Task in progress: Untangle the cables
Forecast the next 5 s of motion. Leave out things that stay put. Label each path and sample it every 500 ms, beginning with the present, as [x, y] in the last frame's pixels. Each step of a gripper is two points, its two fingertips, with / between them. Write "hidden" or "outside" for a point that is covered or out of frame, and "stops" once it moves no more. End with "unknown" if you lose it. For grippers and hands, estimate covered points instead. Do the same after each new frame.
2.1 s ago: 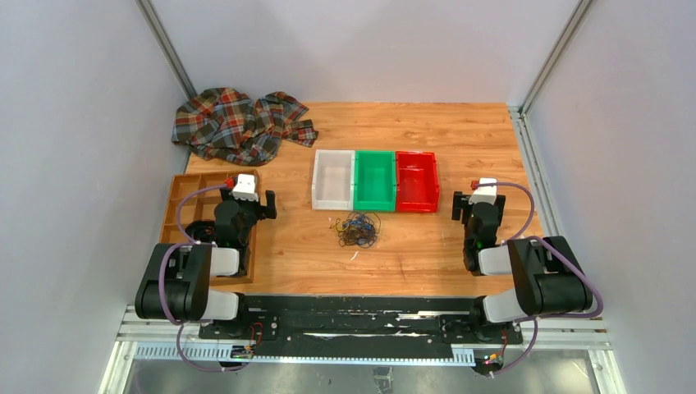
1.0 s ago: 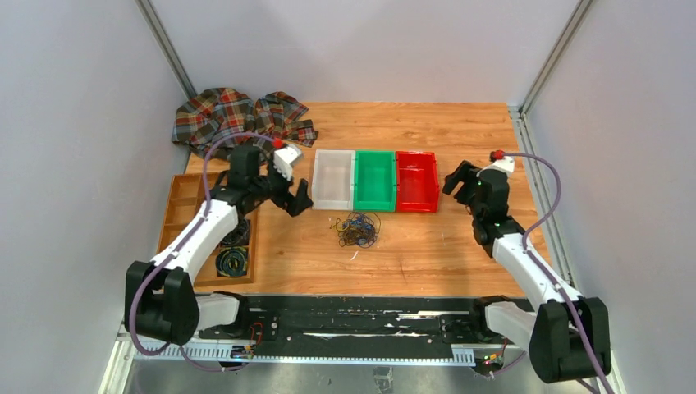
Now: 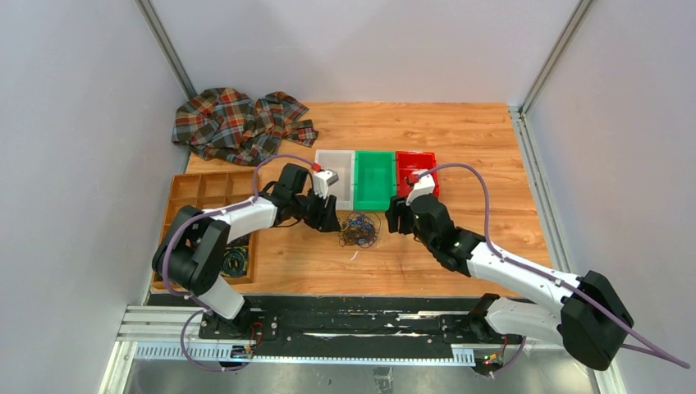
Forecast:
tangled bundle of blue, yellow and dark cables: [357, 230] [357, 230] [349, 236] [344, 245] [343, 247] [339, 243] [334, 237] [341, 226] [337, 254] [324, 255] [323, 258]
thin brown cable: [358, 230] [358, 230] [350, 237] [345, 245] [344, 247] [341, 239] [336, 228] [339, 215] [333, 242] [323, 251] [323, 252]
robot's left gripper: [333, 224]/[341, 228] [339, 224]/[339, 224] [333, 227]/[333, 227] [333, 228]/[333, 228] [333, 227]/[333, 227] [334, 221]/[334, 221] [333, 202]/[333, 202] [326, 172]/[326, 172] [316, 168]/[316, 168] [310, 208]/[310, 208] [297, 225]/[308, 247]
robot's right gripper: [387, 212]/[404, 208] [383, 209]/[402, 204] [356, 216]/[379, 205] [340, 220]/[361, 208] [343, 228]/[363, 217] [333, 228]/[351, 216] [333, 232]/[347, 224] [352, 238]/[362, 235] [359, 238]/[375, 232] [353, 245]/[369, 237] [328, 253]/[337, 247]

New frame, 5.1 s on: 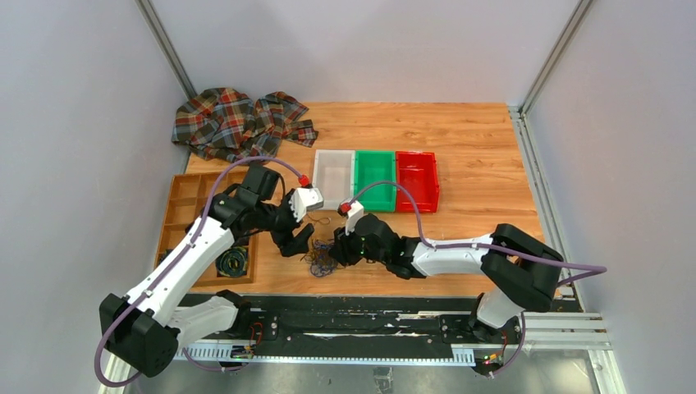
tangled bundle of blue, yellow and dark cables: [323, 258] [324, 257] [330, 252] [337, 246] [343, 241] [357, 230] [339, 237] [319, 245] stops
thin brown cable: [323, 253] [325, 253] [329, 245] [332, 238] [336, 231] [331, 209] [324, 220] [318, 232] stops
robot's left gripper: [300, 228]/[309, 250] [311, 240]/[315, 256] [320, 244]/[320, 246] [318, 236]/[318, 236] [311, 212]/[311, 212] [291, 181]/[291, 181] [301, 200]/[301, 200] [308, 207]/[308, 207] stops
robot's right gripper: [329, 252]/[335, 248] [331, 249]/[332, 248] [331, 248]/[332, 248] [345, 243]/[346, 243] [366, 243]/[366, 243] [397, 240]/[397, 240] [357, 220]/[377, 208] [310, 211]/[322, 197] [319, 198]/[320, 197] [328, 201]/[343, 188] [318, 210]/[334, 194]

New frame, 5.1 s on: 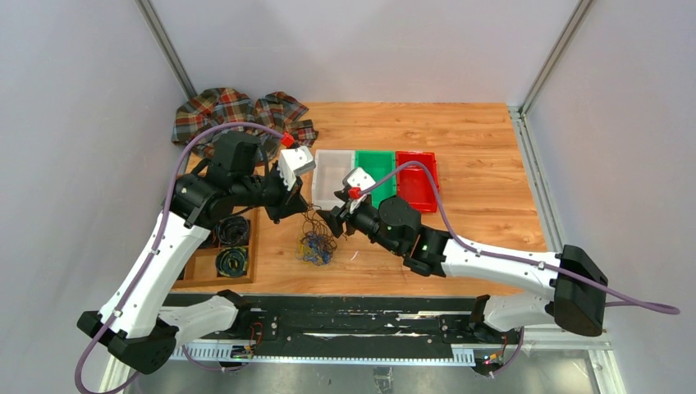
tangled bundle of blue, yellow and dark cables: [318, 246] [318, 246] [319, 245] [339, 244] [356, 244] [352, 245] [336, 248] stops
thin brown cable: [318, 232] [318, 231] [319, 232] [336, 232] [351, 232] [344, 235] [328, 239] stops
robot's left gripper: [308, 208]/[308, 208] [308, 208]/[308, 208] [310, 210]/[310, 210] [308, 212]/[308, 212] [299, 200]/[308, 225] [316, 204]/[325, 227] [306, 200]/[315, 209] [318, 208]/[327, 228] [317, 203]/[329, 216] [329, 212]/[339, 225] [317, 198]/[329, 206]
robot's right gripper: [317, 210]/[332, 194] [314, 201]/[325, 190] [304, 196]/[326, 179] [323, 196]/[335, 189] [343, 185]/[344, 185] [320, 181]/[321, 180] [318, 194]/[318, 193] [328, 204]/[328, 203] [330, 199]/[330, 198] [336, 203]/[337, 202] [337, 204]/[338, 204]

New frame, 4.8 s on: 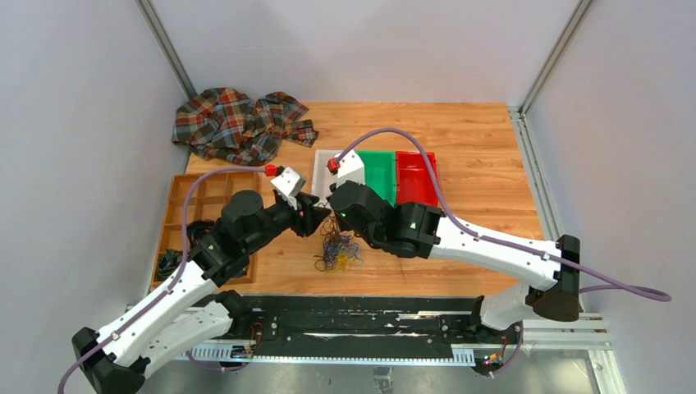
thin brown cable: [331, 238] [330, 237] [329, 236] [329, 233] [325, 228] [322, 219] [327, 208] [315, 164] [281, 90] [299, 132] [324, 161]
robot's left gripper: [319, 199]/[330, 208] [314, 188]/[330, 200] [318, 185]/[328, 194] [326, 198]/[326, 198] [320, 195]/[320, 195] [316, 173]/[316, 173] [297, 138]/[297, 138] [274, 80]/[274, 80] [243, 16]/[243, 16] [255, 23]/[255, 23] [313, 91]/[313, 91]
robot's right gripper: [337, 203]/[337, 203] [335, 206]/[336, 205] [329, 209]/[329, 209] [330, 203]/[331, 202] [328, 190]/[339, 186] [325, 195]/[338, 191] [346, 215]/[361, 210] [348, 220]/[364, 214] [351, 226]/[367, 220] [351, 224]/[372, 216] [350, 197]/[375, 189]

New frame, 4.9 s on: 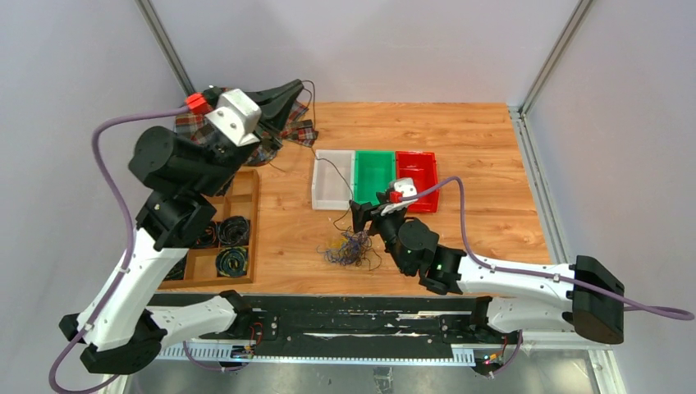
thin brown cable: [323, 160] [327, 165] [331, 170] [334, 167] [336, 161] [339, 165] [338, 171] [335, 177] [335, 183] stops
robot's left gripper: [302, 82]/[302, 82] [323, 101]/[323, 101] [322, 107]/[322, 107] [311, 91]/[311, 91] [325, 94]/[325, 94] [340, 107]/[340, 107] [341, 114]/[341, 114] [333, 127]/[333, 127] [337, 149]/[337, 149] [336, 166]/[336, 166] [342, 162]/[345, 166]
robot's right gripper: [351, 200]/[375, 192] [354, 194]/[377, 188] [367, 192]/[389, 188] [369, 195]/[390, 191] [373, 195]/[392, 191] [383, 198]/[402, 195] stops

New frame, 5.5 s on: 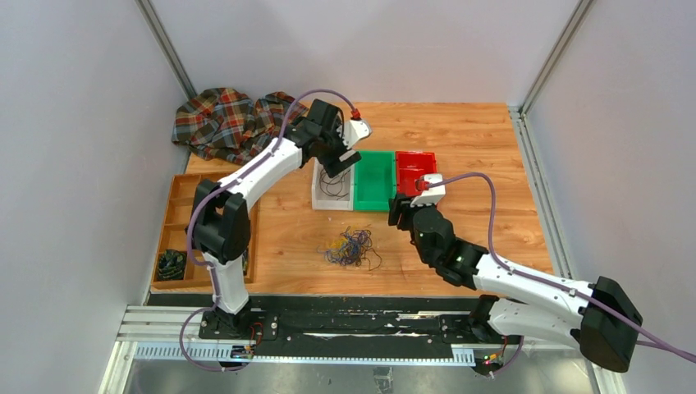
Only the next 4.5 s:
robot's left gripper: [329, 145]/[342, 169] [339, 213]/[343, 237] [347, 225]/[353, 233] [350, 228]/[350, 228] [350, 212]/[350, 212] [350, 195]/[350, 195] [342, 182]/[342, 182] [327, 154]/[327, 154] [300, 86]/[300, 86] [263, 43]/[263, 43]
robot's right gripper: [391, 198]/[410, 196] [397, 199]/[415, 197] [403, 205]/[420, 203] [403, 206]/[416, 204] [372, 216]/[393, 206] [341, 219]/[357, 203] [341, 219]/[348, 213] [353, 237]/[362, 231] [354, 246]/[364, 239] [359, 250]/[370, 242]

